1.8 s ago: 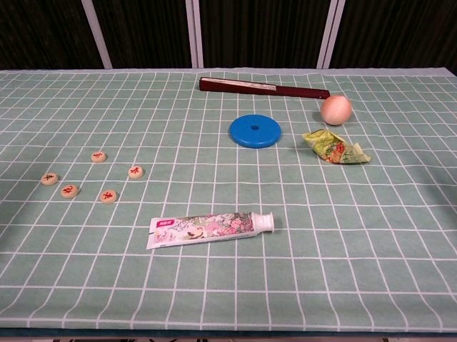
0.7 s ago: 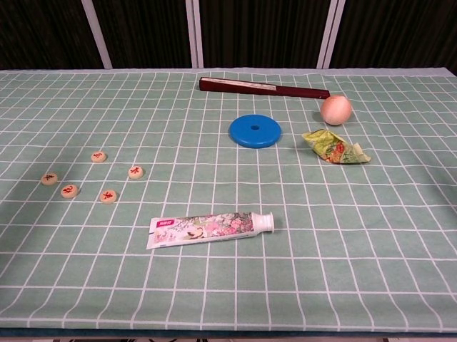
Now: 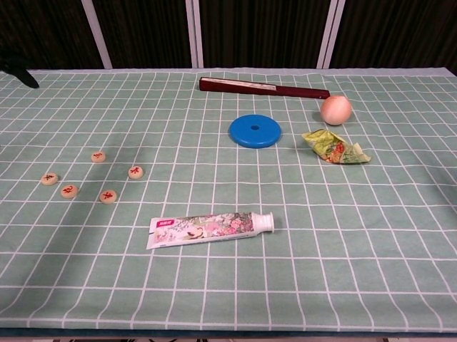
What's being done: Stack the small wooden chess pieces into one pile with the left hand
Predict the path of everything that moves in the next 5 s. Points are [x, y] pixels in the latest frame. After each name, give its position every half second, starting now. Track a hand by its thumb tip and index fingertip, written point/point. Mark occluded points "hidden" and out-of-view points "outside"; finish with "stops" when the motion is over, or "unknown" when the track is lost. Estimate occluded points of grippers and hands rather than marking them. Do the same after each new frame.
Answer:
round wooden chess piece with red character: [108, 197] [108, 197] [108, 197] [108, 197] [107, 198] [106, 199] [83, 189] [56, 182] [59, 184] [64, 185] [65, 186]
left robot hand: [36, 86]/[39, 57] [62, 157]/[78, 126] [87, 203]/[109, 174] [99, 209]/[116, 187] [100, 208]/[114, 190] [102, 207]/[114, 191] [78, 198]/[90, 182] [51, 190]/[62, 175] [53, 193]/[65, 177] [59, 193]/[71, 178] [60, 194]/[73, 179]

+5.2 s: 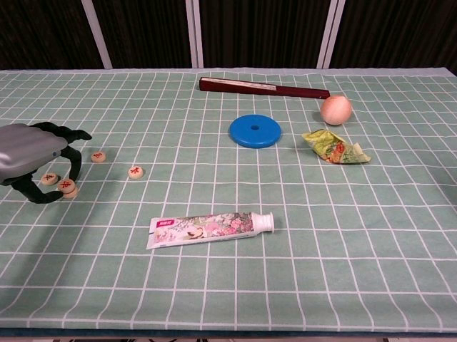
round wooden chess piece with red character: [136, 172] [136, 172] [136, 172] [136, 172] [136, 172] [136, 172] [136, 172] [136, 172] [135, 171] [122, 164] [85, 163]
left robot hand: [61, 194]/[73, 179] [60, 193]/[73, 178] [60, 194]/[74, 180] [61, 195]/[75, 180] [65, 192]/[81, 175] [99, 177]/[116, 148] [124, 177]/[137, 152] [132, 182]/[142, 165] [131, 179]/[139, 164] [119, 171]/[128, 157] [81, 171]/[92, 155]

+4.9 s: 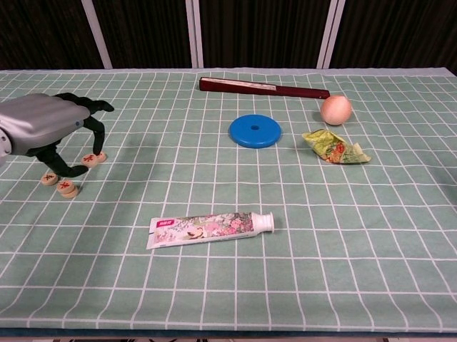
round wooden chess piece with red character: [89, 160] [69, 172] [61, 178] [63, 180] stops
left robot hand: [86, 169]/[96, 153] [64, 180]/[76, 164] [56, 186]/[67, 170] [58, 188]/[70, 173] [57, 189]/[69, 173] [57, 190]/[70, 174] [55, 187]/[69, 171] [41, 180]/[56, 157] [37, 179]/[51, 156] [43, 185]/[56, 165] [43, 187]/[54, 170]

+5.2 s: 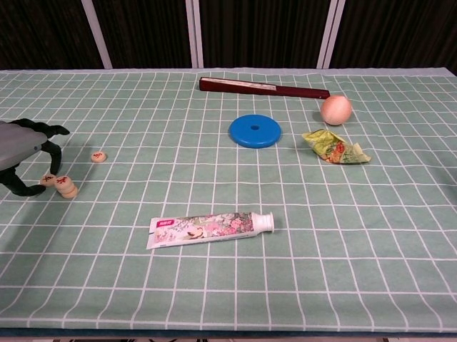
round wooden chess piece with dark character: [48, 180] [48, 180] [45, 172] [57, 169] [59, 175] stops
left robot hand: [43, 187]/[54, 172] [43, 187]/[54, 172] [40, 180]/[51, 165] [51, 177]/[62, 161] [53, 182]/[65, 167] [57, 188]/[71, 172] [57, 185]/[73, 166] [59, 169]/[78, 145] [65, 146]/[83, 121] [76, 138]/[93, 116] [89, 154]/[104, 134]

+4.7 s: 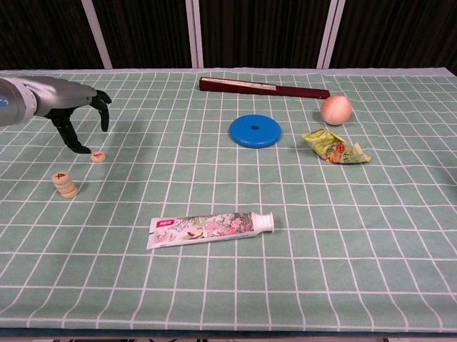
round wooden chess piece with red character: [99, 157] [99, 157] [99, 157] [99, 157] [99, 157] [99, 157] [99, 157] [99, 150] [86, 133] [61, 133] [49, 149]
left robot hand: [89, 151]/[104, 129] [90, 156]/[104, 138] [91, 160]/[105, 142] [91, 161]/[103, 145] [91, 162]/[101, 149] [93, 163]/[102, 149] [94, 163]/[103, 150] [94, 156]/[103, 143] [80, 139]/[90, 126] [54, 139]/[67, 125] [41, 155]/[56, 141]

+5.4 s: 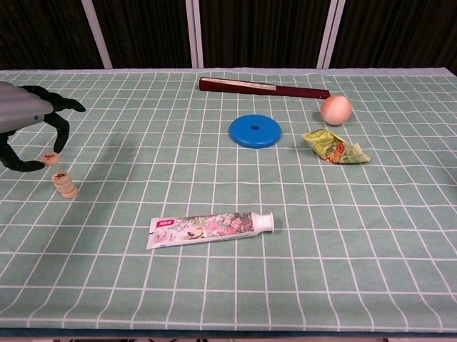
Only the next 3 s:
round wooden chess piece with red character: [50, 159] [53, 165] [54, 168] [56, 170] stops
left robot hand: [42, 165]/[57, 151] [44, 171]/[59, 157] [46, 174]/[60, 160] [49, 177]/[63, 163] [48, 177]/[63, 164] [48, 176]/[64, 162] [49, 175]/[66, 160]

